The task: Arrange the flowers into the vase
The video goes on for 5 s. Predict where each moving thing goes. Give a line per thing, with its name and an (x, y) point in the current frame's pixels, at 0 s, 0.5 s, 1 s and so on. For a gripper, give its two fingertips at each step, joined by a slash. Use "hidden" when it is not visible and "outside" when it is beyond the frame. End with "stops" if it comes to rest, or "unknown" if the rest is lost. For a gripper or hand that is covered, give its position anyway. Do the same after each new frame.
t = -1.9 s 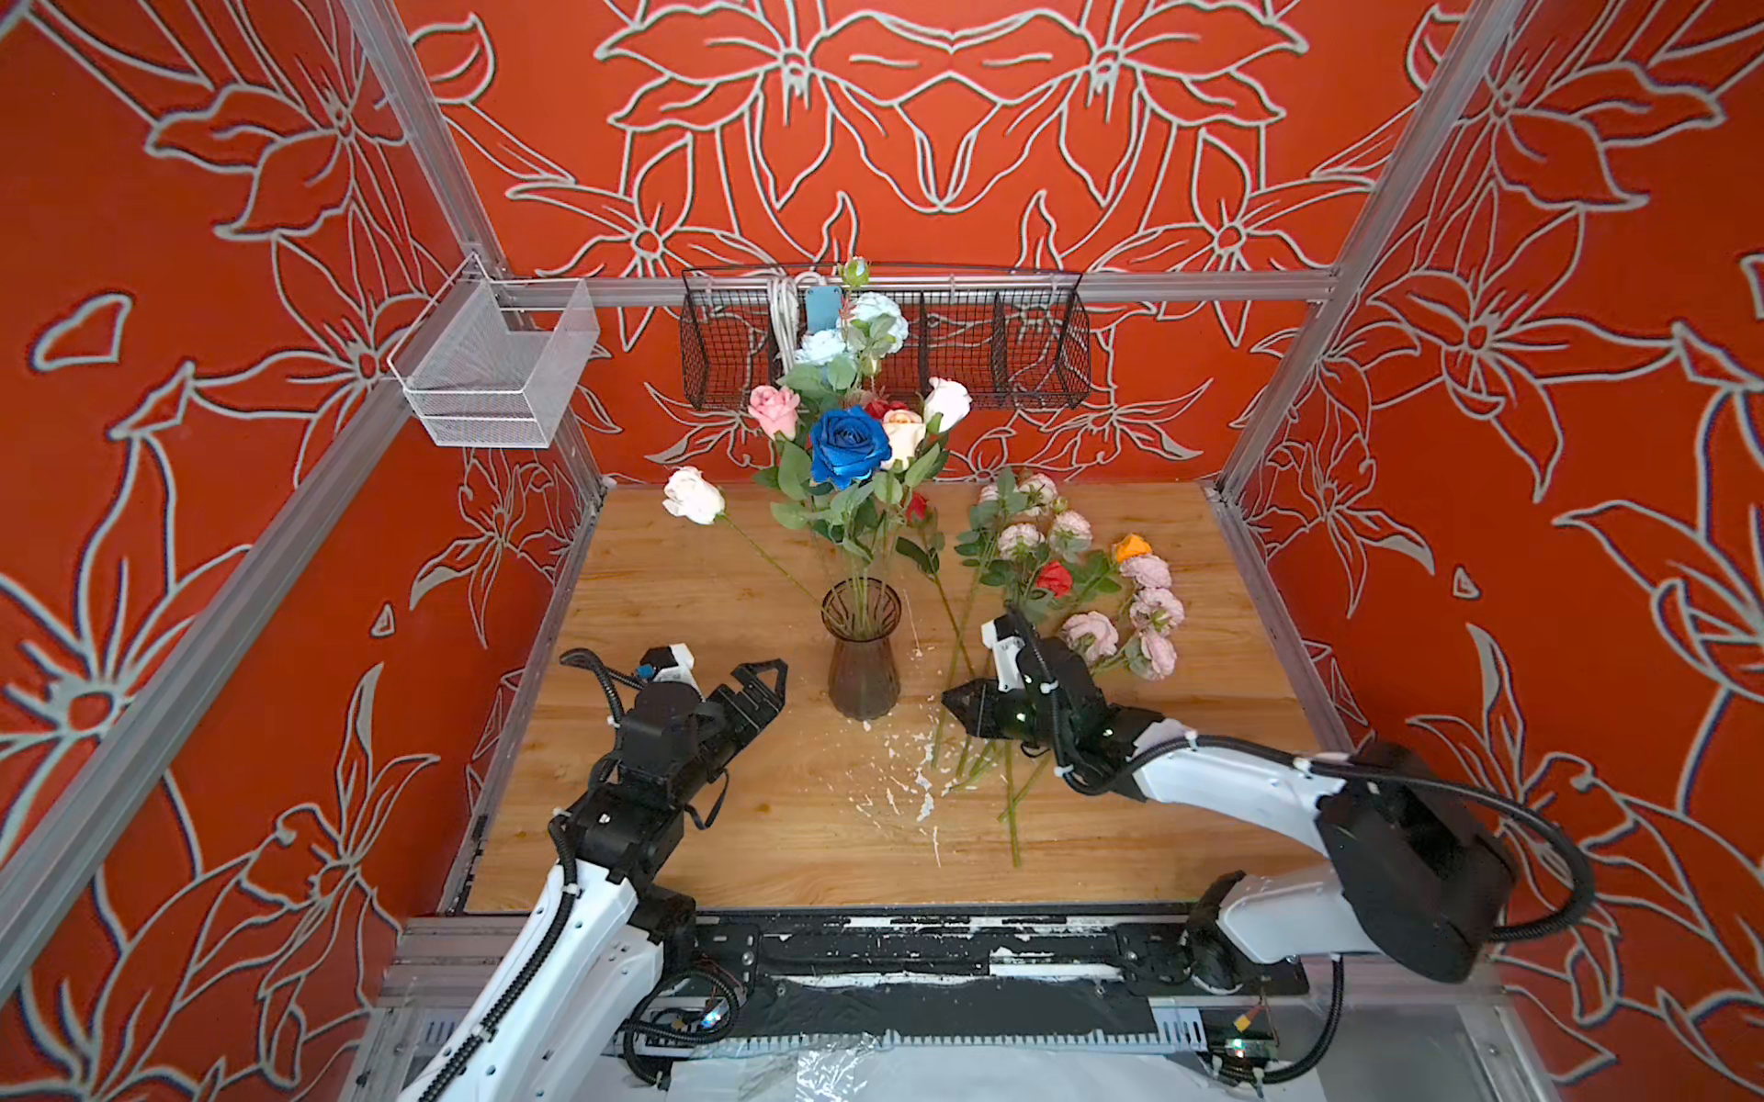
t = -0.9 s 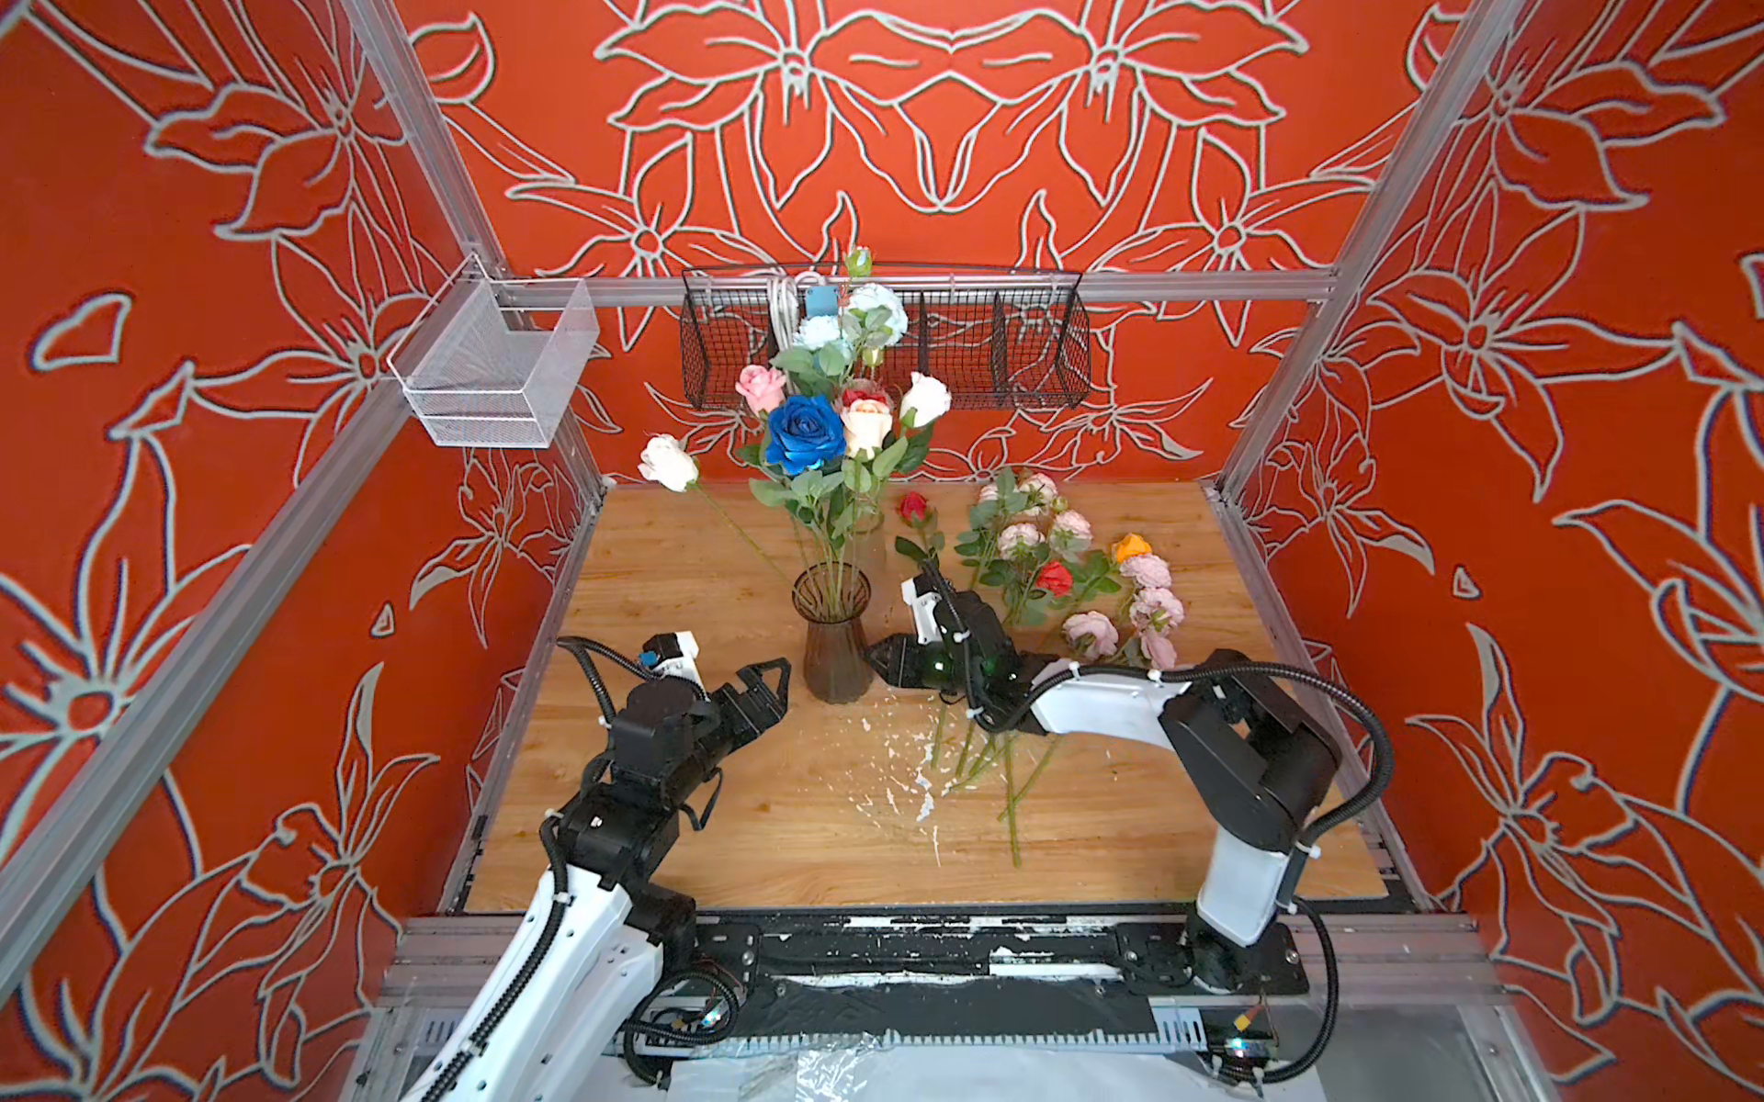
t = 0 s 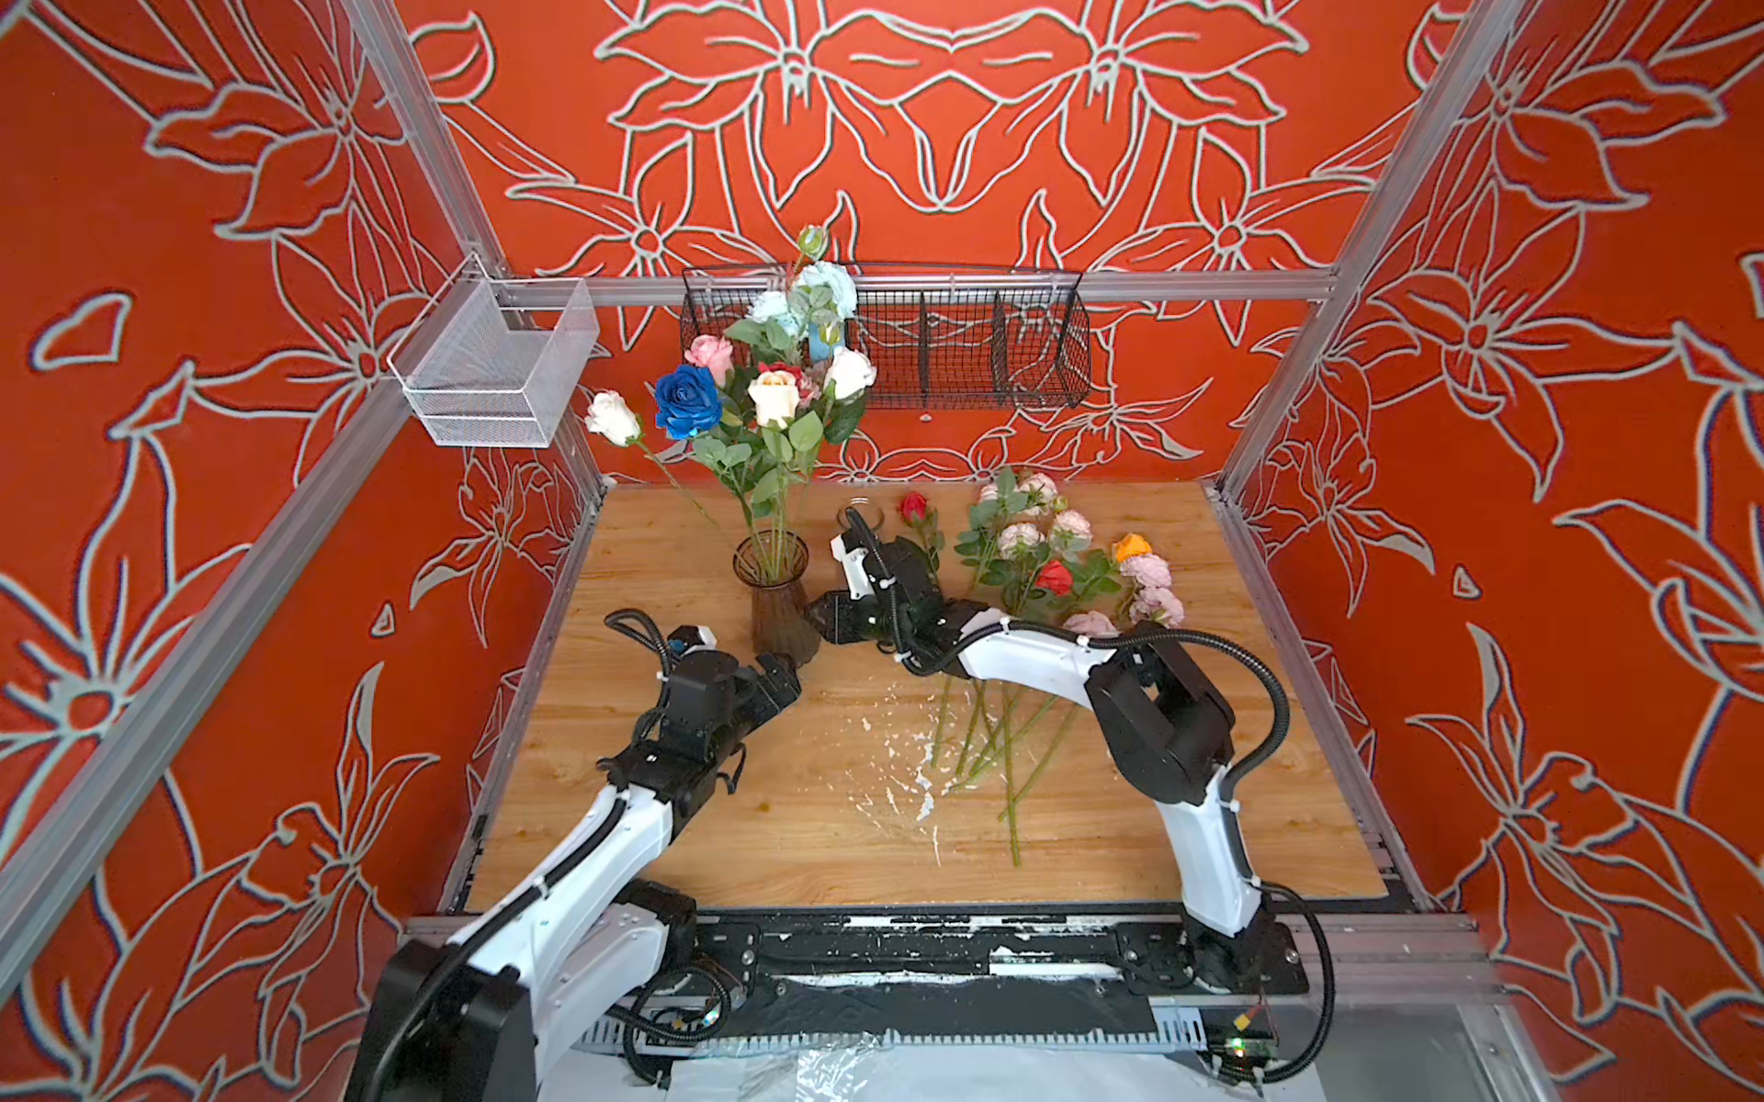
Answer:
brown ribbed vase with bouquet: (777, 598) (777, 598) (772, 590) (769, 580) (768, 574) (766, 563) stops
clear glass vase: (863, 557) (863, 557) (863, 557) (863, 557) (863, 557) (863, 557) (864, 557) (867, 557) (870, 559) (874, 565) (893, 620)
robot's left gripper: (740, 695)/(791, 659) (747, 681)/(799, 645) (751, 671)/(800, 637) (752, 654)/(803, 622) (746, 648)/(801, 621) (742, 633)/(796, 606) (742, 636)/(798, 610) (736, 640)/(796, 610) (711, 692)/(772, 663) (714, 690)/(775, 662) (739, 675)/(797, 652)
robot's right gripper: (801, 611)/(816, 610) (851, 629)/(877, 622) (896, 606)/(925, 600) (909, 607)/(938, 602) (905, 570)/(939, 567) (874, 524)/(909, 523) (868, 517)/(897, 517) (869, 509)/(894, 510) (880, 513)/(892, 514) (893, 524)/(898, 524) (905, 574)/(910, 574)

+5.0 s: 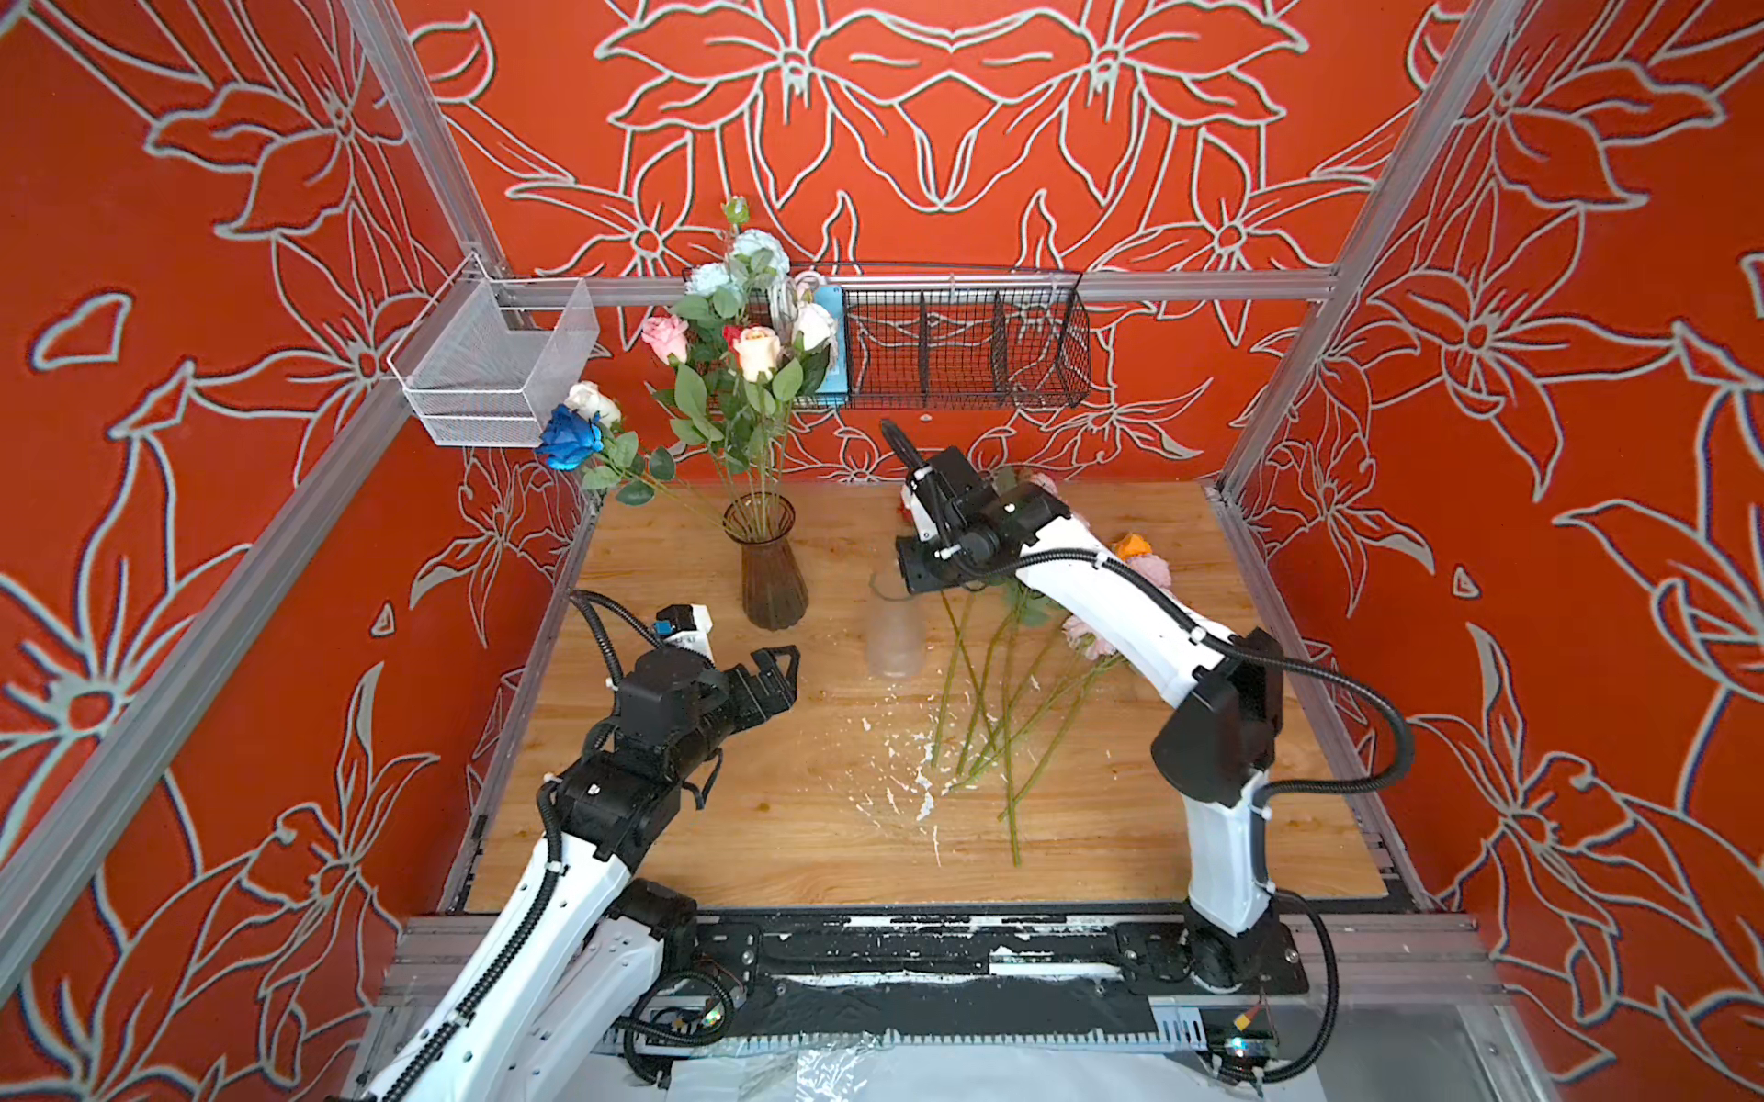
clear glass vase: (893, 620) (891, 678) stops
leafy pale pink rose spray: (989, 570) (989, 570) (989, 570) (989, 570) (989, 570) (991, 568) (993, 563) (1011, 520) (1028, 414) (962, 280) (891, 395)
robot's left gripper: (739, 675)/(797, 652) (774, 633)/(828, 620) (786, 613)/(840, 602) (802, 548)/(852, 532) (780, 569)/(826, 554) (785, 568)/(832, 554) (787, 568)/(834, 556) (826, 578)/(869, 567) (836, 577)/(880, 570) (805, 571)/(853, 564) (797, 567)/(845, 559)
robot's right gripper: (905, 575)/(910, 574) (904, 630)/(909, 628) (901, 620)/(925, 610) (1007, 588)/(1037, 588) (971, 597)/(997, 602) (965, 597)/(968, 598) (971, 568)/(972, 569) (986, 652)/(988, 653) (997, 534)/(998, 534) (922, 404)/(924, 403) (873, 532)/(875, 531)

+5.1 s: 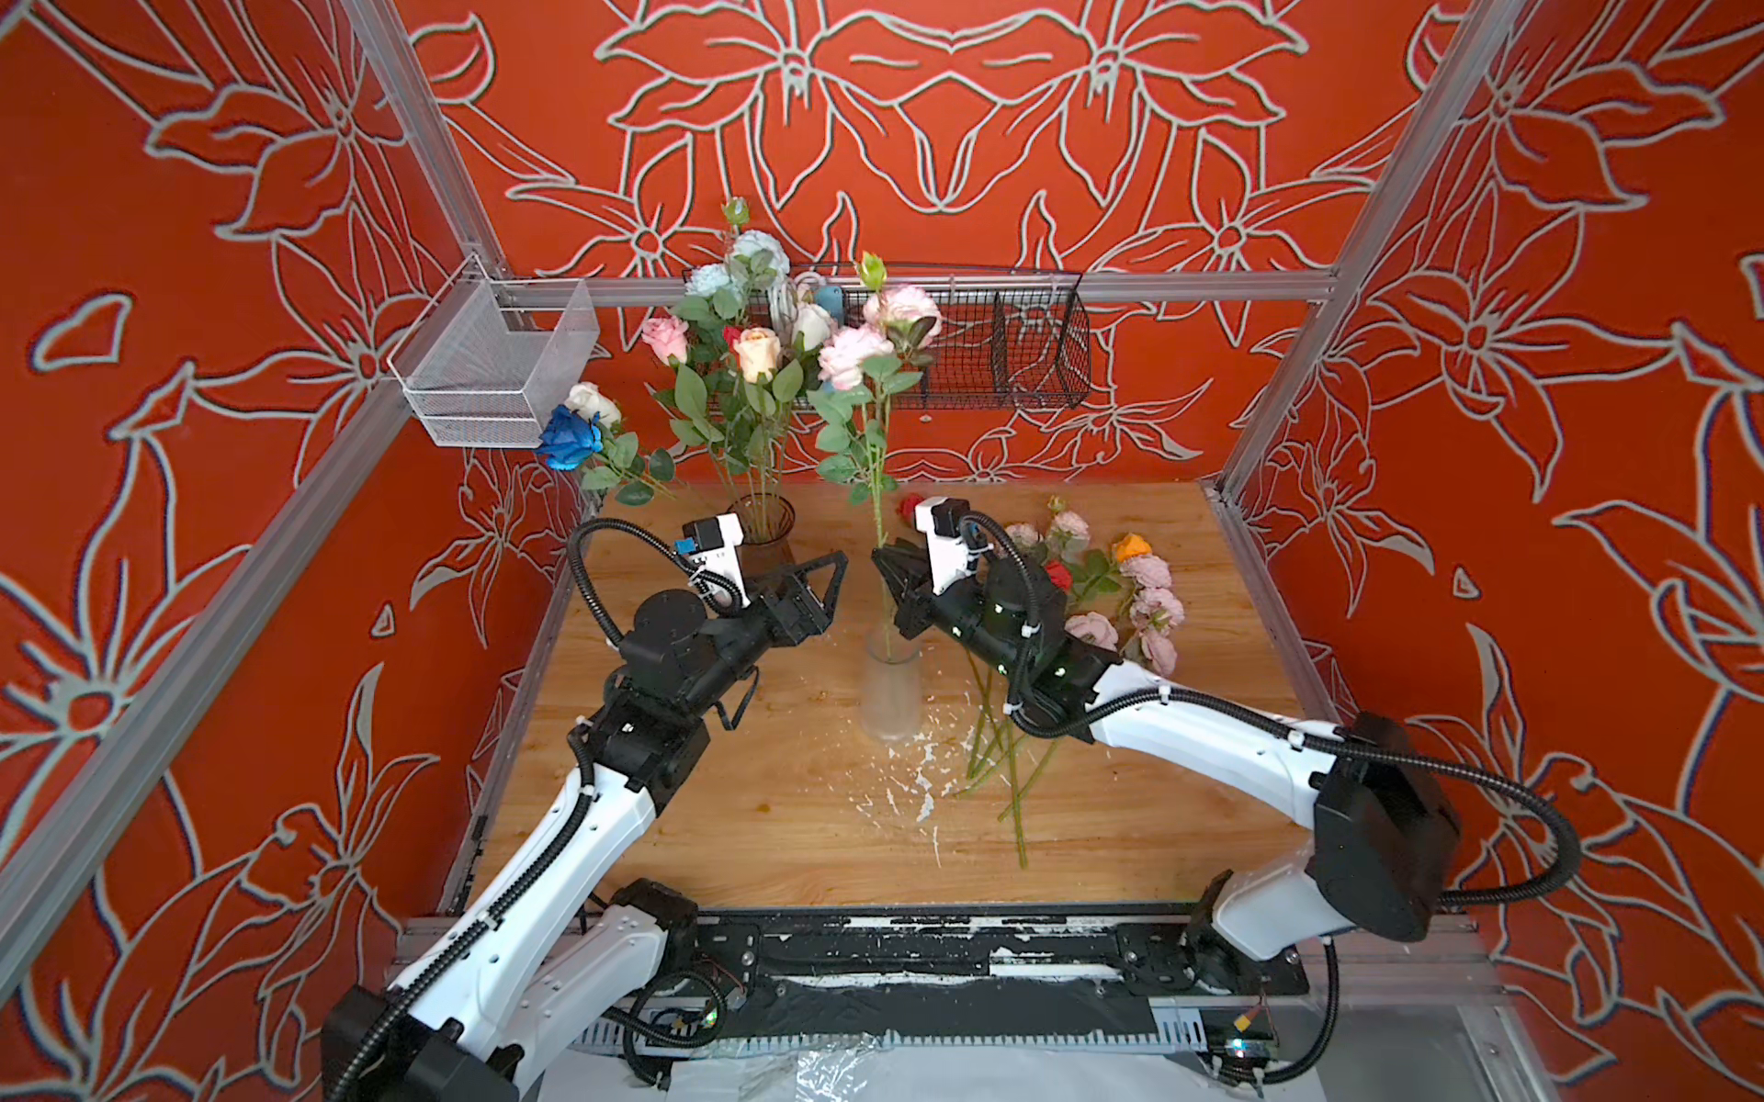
leafy pale pink rose spray: (1028, 617) (1028, 617) (1028, 617) (1028, 617) (1030, 609) (1048, 574) (1074, 505) (1091, 356) (1038, 306) (943, 414) (940, 457)
robot's left gripper: (796, 567)/(844, 558) (797, 567)/(844, 558) (807, 571)/(849, 563) (846, 584)/(886, 577) (849, 591)/(891, 584) (848, 591)/(891, 584) (825, 578)/(872, 575) (735, 581)/(790, 562) stops
robot's right gripper: (872, 551)/(877, 548) (879, 558)/(897, 548) (962, 560)/(993, 553) (1017, 645)/(1039, 649) (1008, 659)/(1009, 659) (1021, 609)/(1022, 609) (1055, 584)/(1056, 584) (994, 482)/(995, 482) (923, 428)/(924, 427) (892, 539)/(904, 533) (897, 548)/(914, 539)

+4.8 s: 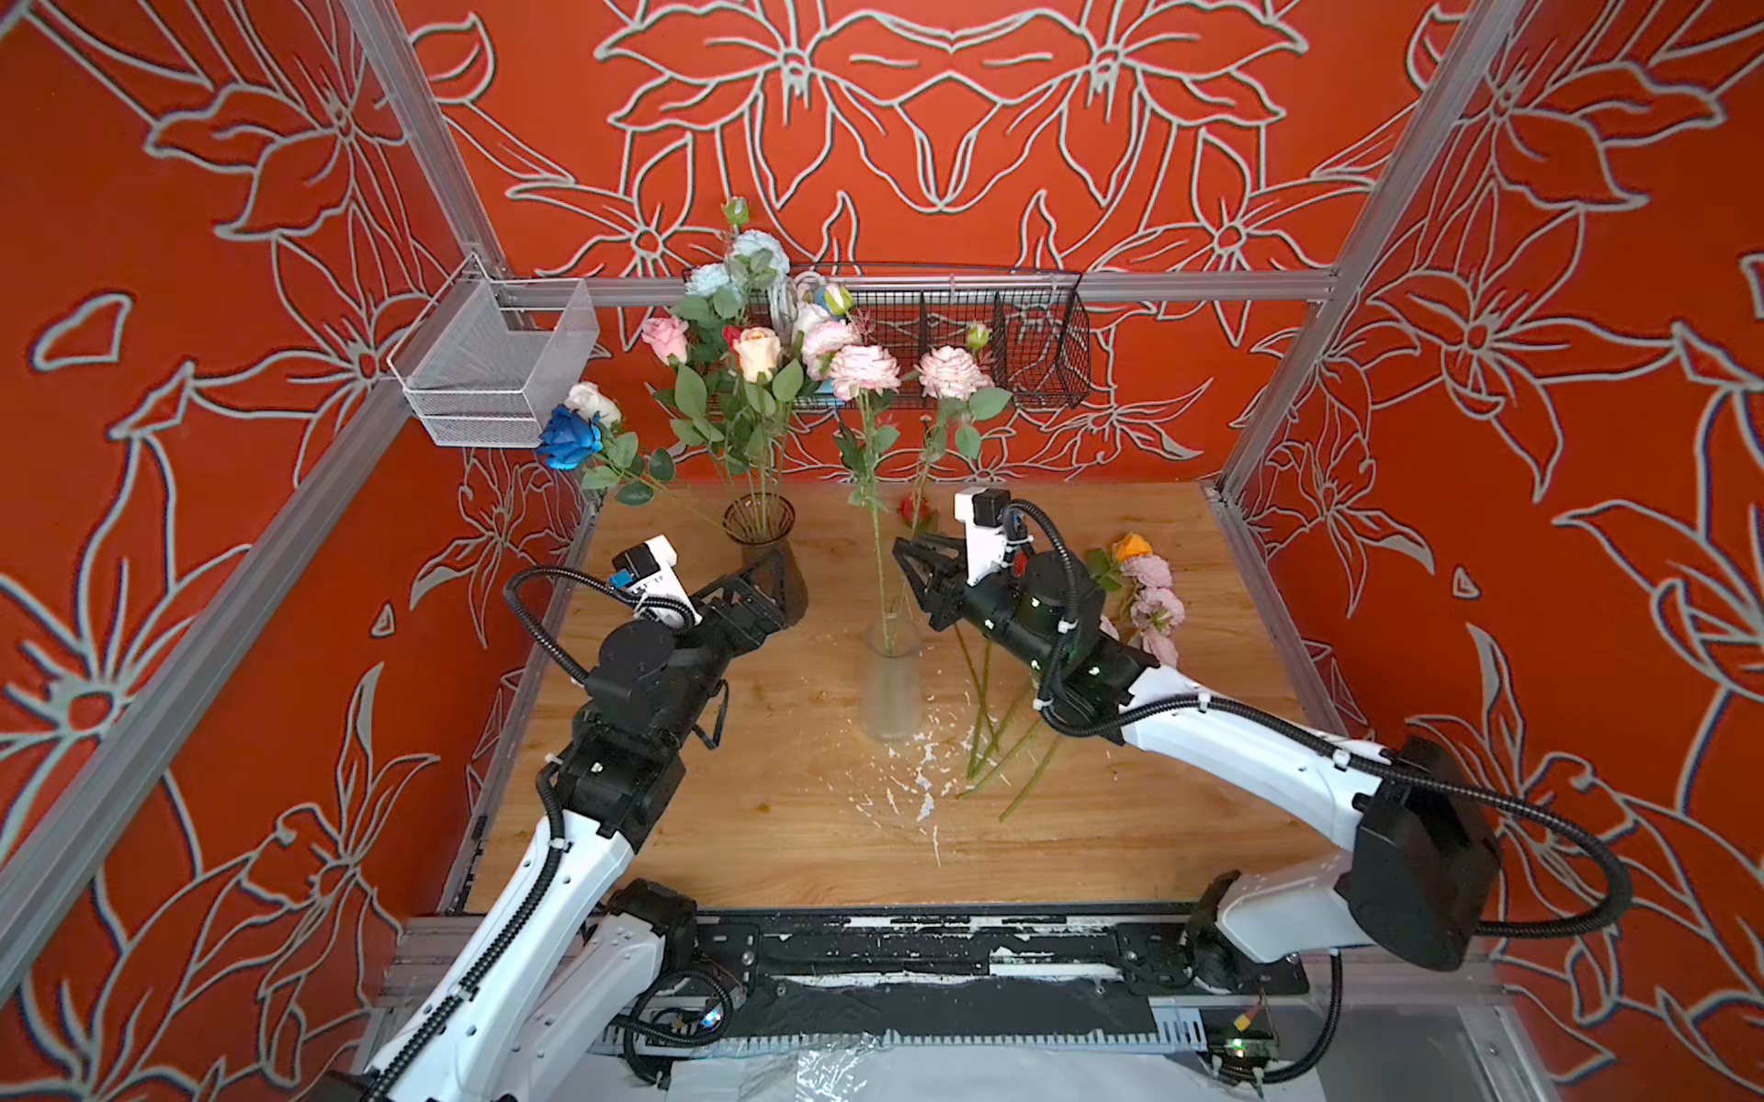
short pink peony stem: (1089, 672) (1089, 672) (1089, 672) (1089, 672) (1089, 672) (1089, 672) (1089, 672) (1085, 672) (1089, 657) (1120, 558) (1026, 440)
robot's left gripper: (731, 576)/(779, 552) (741, 576)/(787, 553) (761, 581)/(804, 556) (815, 591)/(856, 569) (818, 584)/(858, 565) (825, 584)/(863, 567) (825, 584)/(863, 567) (824, 584)/(863, 566) (819, 580)/(859, 564) (795, 570)/(840, 557) (744, 574)/(791, 553)
robot's right gripper: (892, 548)/(909, 539) (900, 556)/(919, 544) (1021, 570)/(1040, 570) (969, 617)/(989, 617) (1049, 659)/(1072, 664) (1079, 672)/(1095, 679) (1066, 675)/(1084, 685) (1062, 677)/(1074, 685) (1076, 655)/(1077, 655) (1121, 596)/(1123, 596) (994, 454)/(995, 453)

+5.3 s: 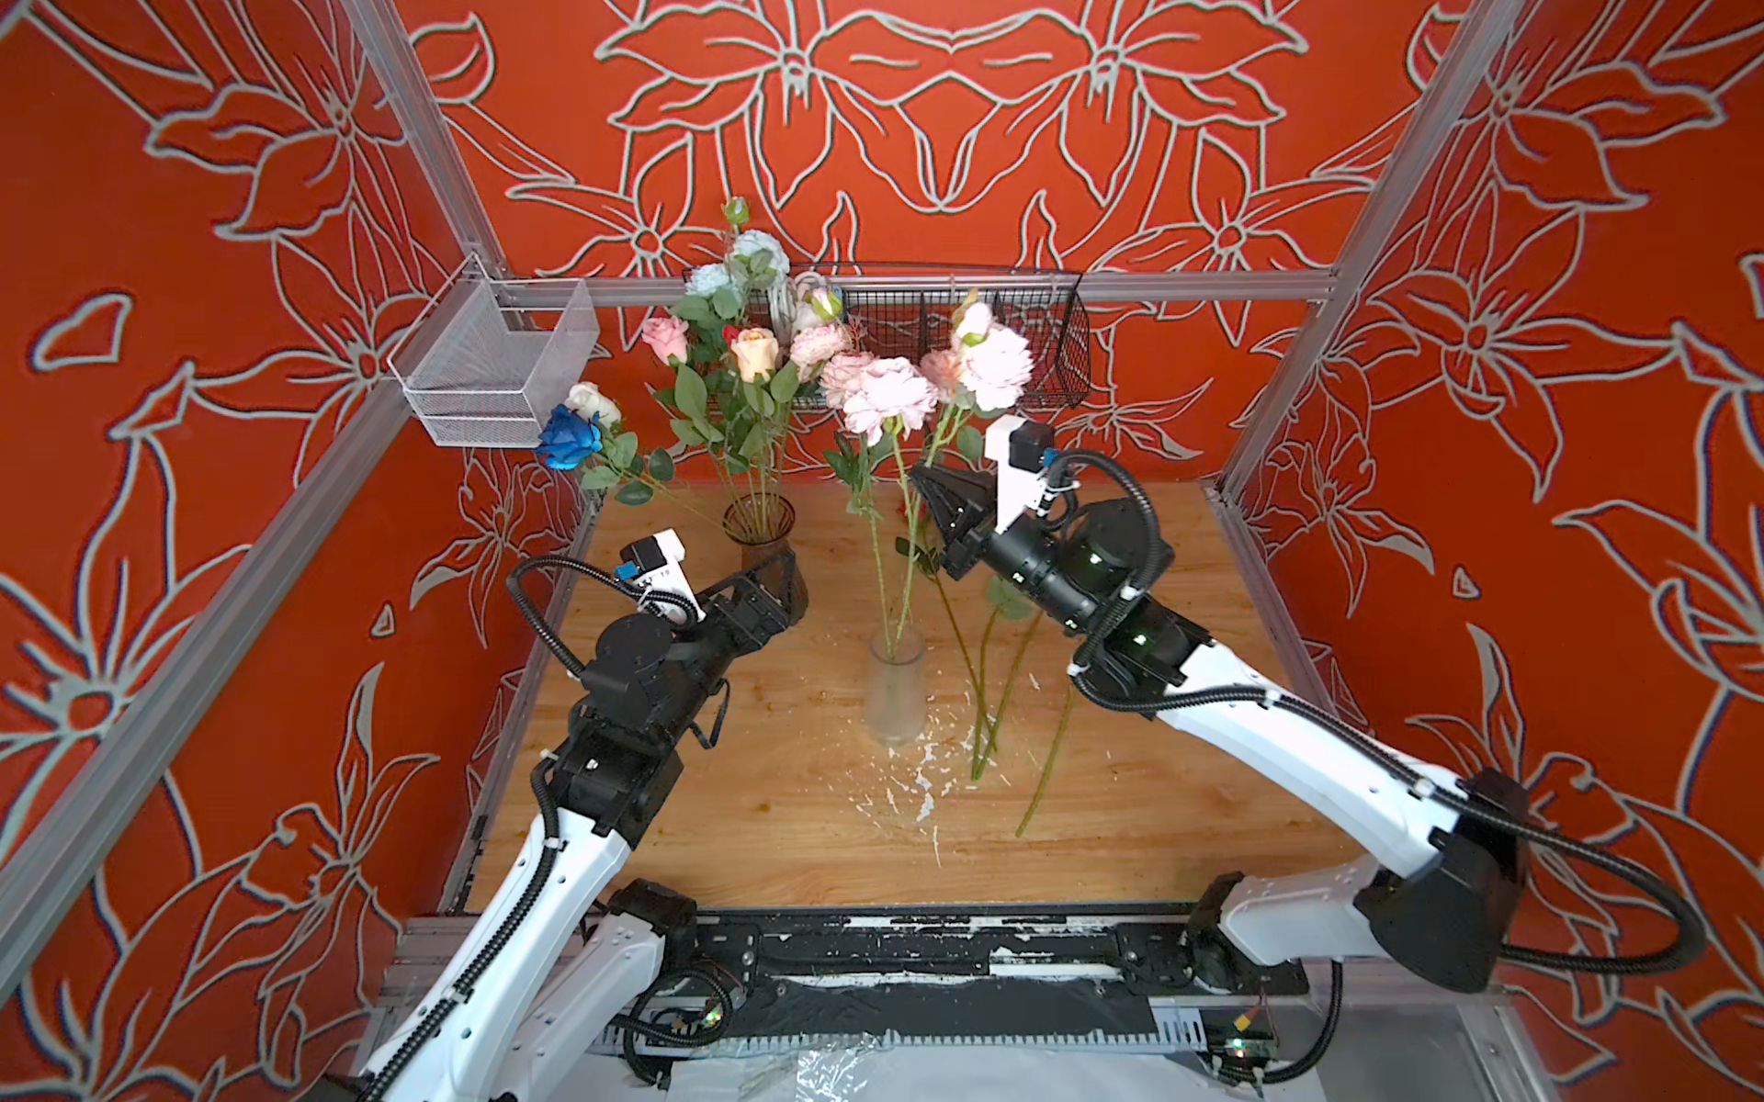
short pink peony stem: (929, 430) (879, 576) (865, 584) stops
tall pink peony stem: (1097, 636) (1097, 636) (1097, 636) (1097, 636) (1096, 636) (1096, 623) (1106, 554) (1116, 485) (1044, 387) (973, 316) (909, 417)
robot's left gripper: (743, 574)/(789, 552) (745, 572)/(790, 549) (740, 571)/(787, 549) (680, 583)/(727, 553) (691, 596)/(738, 558) (710, 595)/(755, 559) (732, 588)/(773, 557) (746, 580)/(789, 547) (676, 582)/(723, 543) (651, 585)/(694, 541) (655, 583)/(696, 539)
robot's right gripper: (913, 466)/(914, 465) (887, 559)/(911, 542) (988, 563)/(1020, 552) (1069, 637)/(1100, 646) (1073, 661)/(1101, 671) (1083, 671)/(1086, 672) (1122, 630)/(1124, 631) (1085, 569)/(1087, 569) (1034, 471)/(1037, 471) (928, 445)/(931, 444) (897, 518)/(905, 513)

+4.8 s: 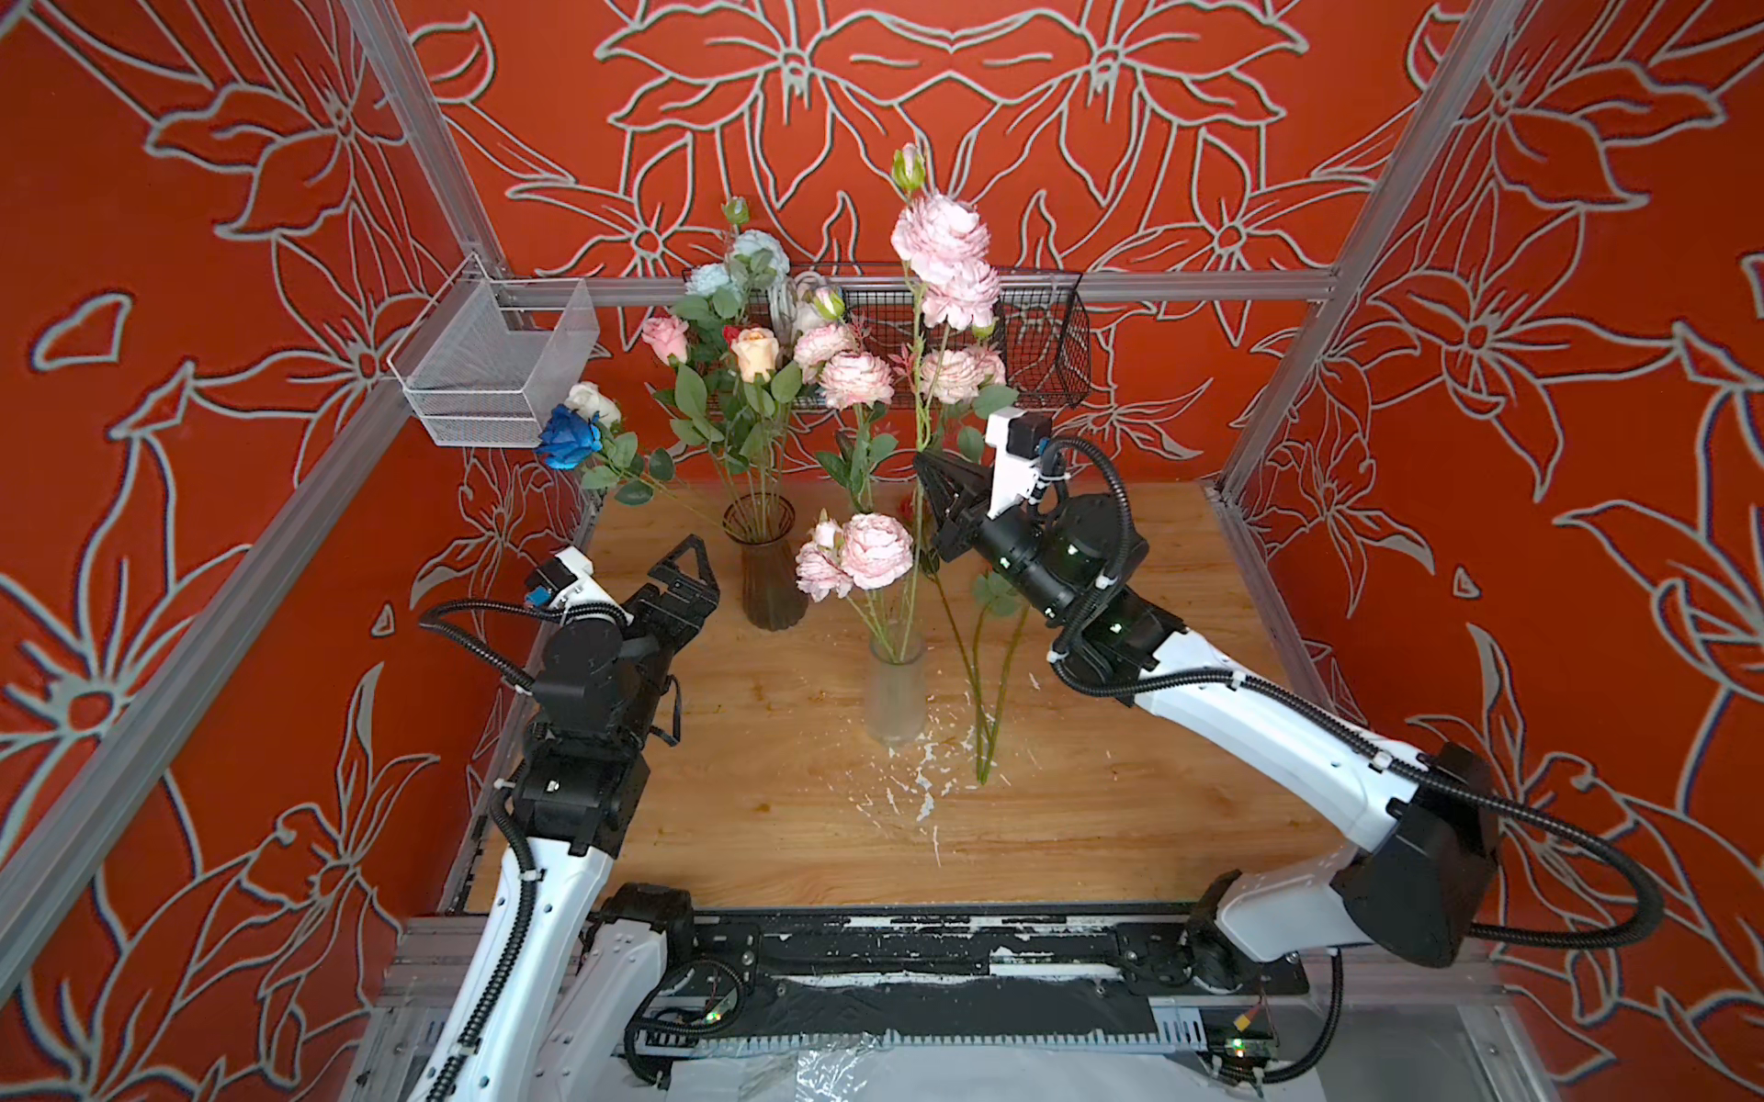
tall pink peony stem: (934, 336) (879, 510) stops
bright red rose: (995, 617) (995, 617) (995, 617) (995, 617) (995, 617) (996, 611) (1008, 577) (1024, 514) (1038, 402) (960, 469) (945, 545)
robot's left gripper: (654, 584)/(695, 539) (663, 581)/(703, 537) (668, 578)/(708, 535) (700, 587)/(737, 543) (706, 588)/(742, 544) stops
robot's right gripper: (915, 456)/(918, 455) (887, 590)/(907, 577) (990, 592)/(1020, 582) (1006, 610)/(1029, 612) (973, 635)/(990, 637) (987, 643)/(988, 643) (995, 620)/(996, 620) (995, 571)/(996, 570) (988, 466)/(988, 466) (917, 526)/(918, 525) (924, 593)/(947, 587)

